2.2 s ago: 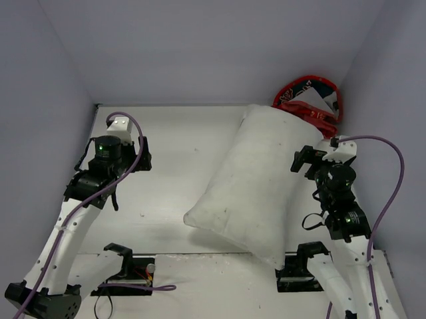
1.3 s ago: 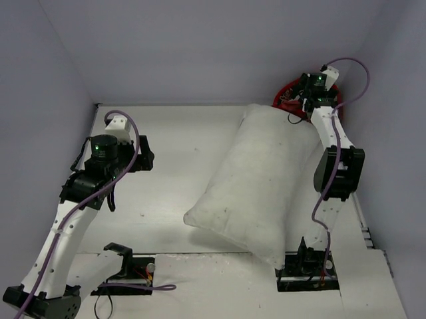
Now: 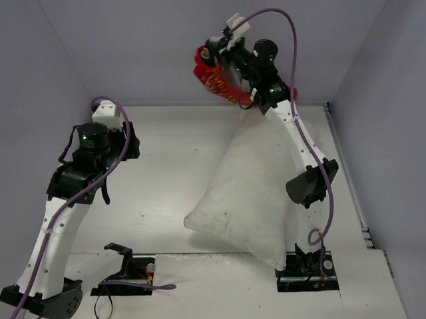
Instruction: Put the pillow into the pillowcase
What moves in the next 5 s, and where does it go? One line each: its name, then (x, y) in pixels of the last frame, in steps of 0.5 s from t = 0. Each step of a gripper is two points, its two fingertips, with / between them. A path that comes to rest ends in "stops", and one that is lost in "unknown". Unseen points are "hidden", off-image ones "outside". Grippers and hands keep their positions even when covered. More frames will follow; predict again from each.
white pillow: (253, 184) (257, 186) (259, 183) (262, 180) (286, 160) stops
red patterned pillowcase: (236, 81) (202, 107) (183, 139) (164, 171) (162, 171) (163, 171) (163, 171) (163, 171) (162, 171) (166, 172) (171, 173)
left gripper: (115, 126)/(130, 122) (119, 135)/(135, 132) (128, 146)/(146, 143) (138, 157)/(157, 153) (163, 168)/(179, 165) (173, 151)/(187, 157) (132, 138)/(143, 161) (130, 143)/(139, 166) (127, 149)/(135, 171) (137, 157)/(144, 173) (148, 165)/(154, 175)
right gripper: (210, 47)/(212, 51) (212, 80)/(218, 84) (231, 119)/(241, 124) (250, 158)/(265, 162) (268, 132)/(282, 135) (232, 135)/(244, 136) (191, 158)/(196, 164) (186, 162)/(189, 169) (180, 166)/(183, 174) (192, 164)/(194, 171) (205, 162)/(207, 168)

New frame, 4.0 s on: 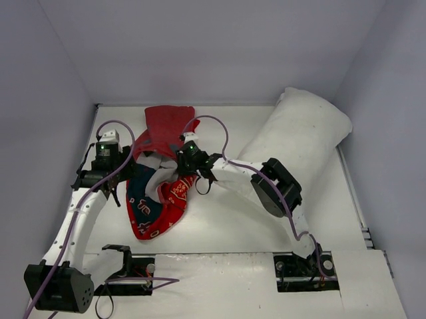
red patterned pillowcase: (162, 171) (167, 172) (171, 173) (176, 175) (174, 174) (173, 173) (171, 172) stops
left gripper: (127, 149)/(135, 171) (138, 157)/(145, 173) (149, 166)/(154, 175) (159, 174)/(164, 177) (153, 170)/(157, 173) (145, 165)/(149, 168) (137, 163)/(139, 166) (130, 169)/(132, 172) (130, 169)/(132, 172) (130, 166)/(132, 169) (130, 165)/(132, 168)
right gripper: (180, 166)/(182, 174) (193, 164)/(195, 171) (206, 162)/(208, 168) (219, 160)/(221, 165) (211, 156)/(214, 161) (203, 152)/(206, 157) (191, 153)/(198, 155) (188, 174)/(199, 177) (194, 192)/(199, 203) (188, 197)/(192, 210) (189, 202)/(191, 212)

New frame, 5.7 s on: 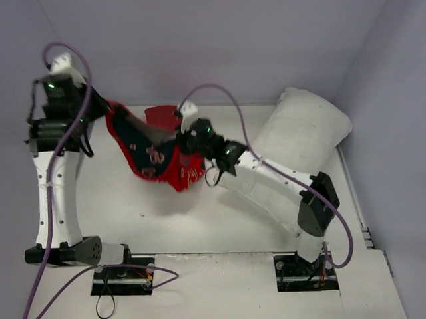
red patterned pillowcase: (160, 144) (167, 151) (174, 159) (146, 101) (151, 136) (155, 154) (156, 162) stops
left gripper: (108, 104)/(109, 108) (113, 123)/(115, 126) (119, 141)/(120, 144) (70, 88)/(73, 92) (104, 160)/(105, 164) (119, 183)/(125, 193) (113, 168)/(134, 185) (128, 157)/(143, 177) (135, 157)/(147, 178) (162, 145)/(167, 170) (197, 150)/(198, 168)
right gripper: (178, 139)/(181, 144) (190, 133)/(193, 138) (202, 127)/(205, 132) (209, 71)/(210, 76) (217, 136)/(220, 141) (227, 158)/(235, 158) (243, 141)/(260, 141) (291, 122)/(329, 126) (287, 132)/(295, 141) (273, 134)/(276, 138) (279, 137)/(281, 143)

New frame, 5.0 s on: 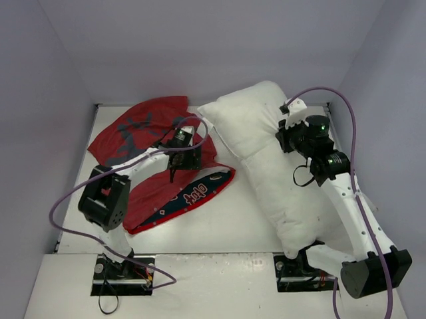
left gripper: (198, 150)/(198, 167) (209, 142)/(211, 146) (196, 140)/(196, 159) (192, 157)/(190, 178) (197, 167)/(193, 184) (198, 172)/(194, 182) (194, 171)/(191, 178) (190, 168)/(186, 173) stops
right gripper: (279, 137)/(282, 143) (286, 147)/(288, 153) (289, 150)/(291, 157) (288, 151)/(290, 158) (288, 153)/(290, 159) (287, 153)/(289, 160) (287, 154)/(289, 161) stops

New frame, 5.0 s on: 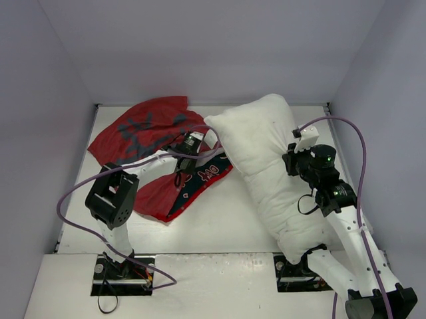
white pillow: (282, 175) (282, 175) (281, 175) (259, 178) (238, 188) (231, 201) (222, 211) (219, 217) (229, 207) (248, 196) (275, 183)
red patterned pillowcase: (159, 156) (159, 156) (159, 156) (155, 155) (153, 153) (153, 151) (153, 147) (153, 148) (153, 149) (155, 151) (157, 152)
left gripper: (191, 169)/(188, 173) (193, 168)/(189, 172) (188, 161)/(184, 165) (171, 148)/(167, 151) (164, 137)/(160, 140) (159, 131)/(155, 134) (156, 126)/(152, 128) (155, 125)/(151, 128) (149, 141)/(145, 143) (149, 149)/(145, 152) (154, 139)/(150, 141)
right gripper: (284, 157)/(286, 163) (284, 157)/(286, 163) (283, 157)/(285, 163) (267, 164)/(269, 169) (254, 178)/(256, 182) (243, 187)/(245, 191) (234, 197)/(236, 200) (227, 204)/(229, 207) (233, 189)/(235, 192) (245, 173)/(247, 177) (271, 158)/(274, 164)

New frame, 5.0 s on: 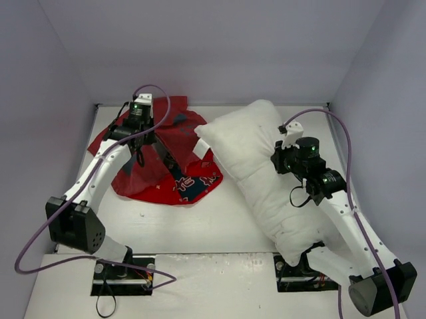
white pillow: (276, 183) (281, 181) (283, 181) (281, 181) (280, 181) (280, 181) (281, 183) (280, 181) (278, 175) (264, 182) (260, 183)
left gripper: (154, 138)/(150, 141) (150, 144)/(164, 144) (154, 173)/(175, 170) (161, 175)/(169, 178) (144, 189)/(153, 185) (159, 183)/(174, 179) (171, 179)/(185, 176) (186, 157)/(195, 155) (203, 127)/(207, 125) (166, 135)/(177, 133) (154, 162)/(169, 159)
right gripper: (272, 158)/(275, 163) (281, 158)/(283, 163) (284, 158)/(286, 164) (281, 159)/(284, 164) (281, 159)/(284, 165) (280, 160)/(283, 165) (281, 161)/(283, 166) (281, 161)/(283, 166) (281, 160)/(283, 166) (268, 167)/(270, 172) (263, 167)/(265, 171)

